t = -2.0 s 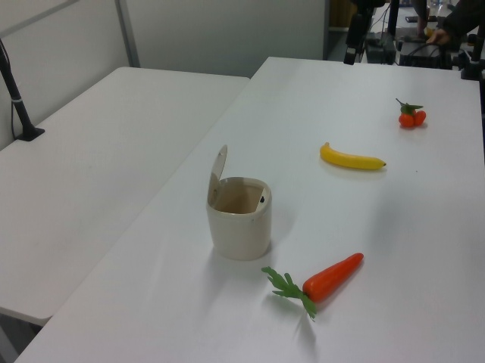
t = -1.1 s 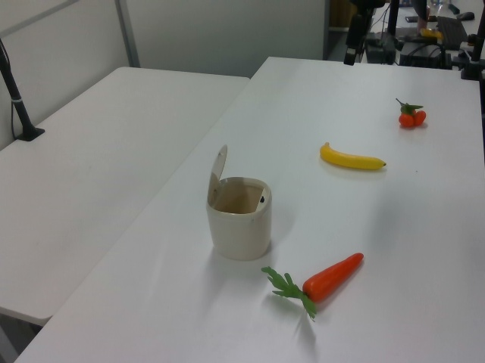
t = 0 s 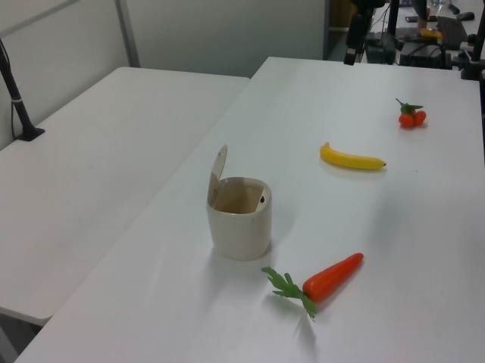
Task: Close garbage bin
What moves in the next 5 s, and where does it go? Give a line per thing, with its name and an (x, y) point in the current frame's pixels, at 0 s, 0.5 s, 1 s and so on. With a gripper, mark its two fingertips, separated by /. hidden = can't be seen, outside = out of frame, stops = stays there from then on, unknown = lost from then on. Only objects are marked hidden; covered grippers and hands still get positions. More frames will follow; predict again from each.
gripper: (356, 54)/(349, 65) (356, 54)/(349, 65) (356, 54)/(349, 65) (356, 54)/(349, 65) (356, 54)/(349, 65) (356, 54)/(349, 65) (356, 54)/(349, 65) (353, 62)/(349, 68) (349, 70)/(349, 70) (327, 79)/(327, 80) (276, 92)/(276, 92)

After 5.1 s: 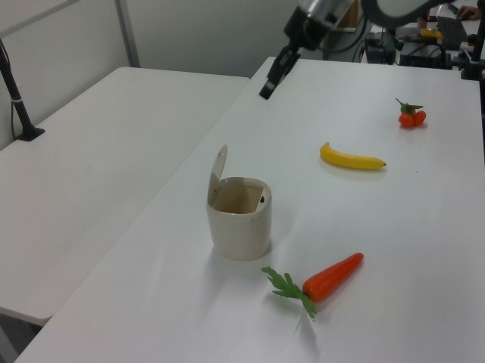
gripper: (264, 97)/(264, 97) (231, 112)/(231, 112) (216, 138)/(216, 138) (214, 145)/(214, 145) (220, 157)/(220, 158) (237, 176)/(237, 176) (253, 191)/(252, 191) (256, 195)/(256, 195) (258, 195)/(258, 195) (276, 154)/(275, 156) (326, 89)/(320, 98)

